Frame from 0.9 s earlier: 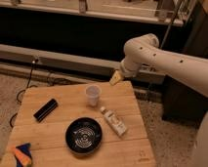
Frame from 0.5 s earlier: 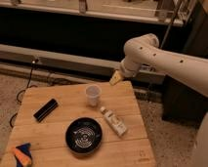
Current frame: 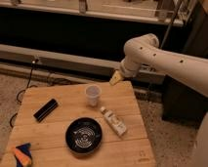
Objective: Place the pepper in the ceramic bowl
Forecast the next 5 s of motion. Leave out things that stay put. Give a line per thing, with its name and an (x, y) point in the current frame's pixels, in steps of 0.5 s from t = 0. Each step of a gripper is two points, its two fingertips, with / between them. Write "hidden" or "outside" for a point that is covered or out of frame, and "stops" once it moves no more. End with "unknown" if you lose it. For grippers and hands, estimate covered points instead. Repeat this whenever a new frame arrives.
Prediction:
robot's right gripper: (110, 85)/(128, 76) (110, 85)/(128, 76) (110, 85)/(128, 76) (110, 85)/(128, 76) (110, 85)/(128, 76) (89, 106)/(103, 89) (71, 133)/(78, 108) (47, 151)/(53, 122) (29, 163)/(38, 132) (27, 164)/(35, 133) (24, 165)/(33, 135)

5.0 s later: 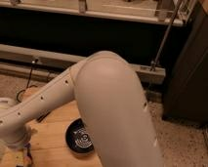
orange pepper: (22, 157) (22, 157) (22, 157) (22, 157) (22, 157) (19, 157) (17, 155) (39, 145) (59, 137) (73, 132) (78, 135)
blue sponge: (24, 155) (24, 155) (24, 155) (24, 155) (24, 155) (22, 158) (19, 160) stops
robot's right gripper: (24, 165)/(33, 135) outside/(20, 141) outside/(20, 145) outside/(19, 151) outside/(23, 155) outside/(18, 162) (15, 160)/(16, 159) (33, 142)/(34, 140) (55, 139)/(55, 137) (71, 130)/(72, 128) (73, 138)/(77, 129)

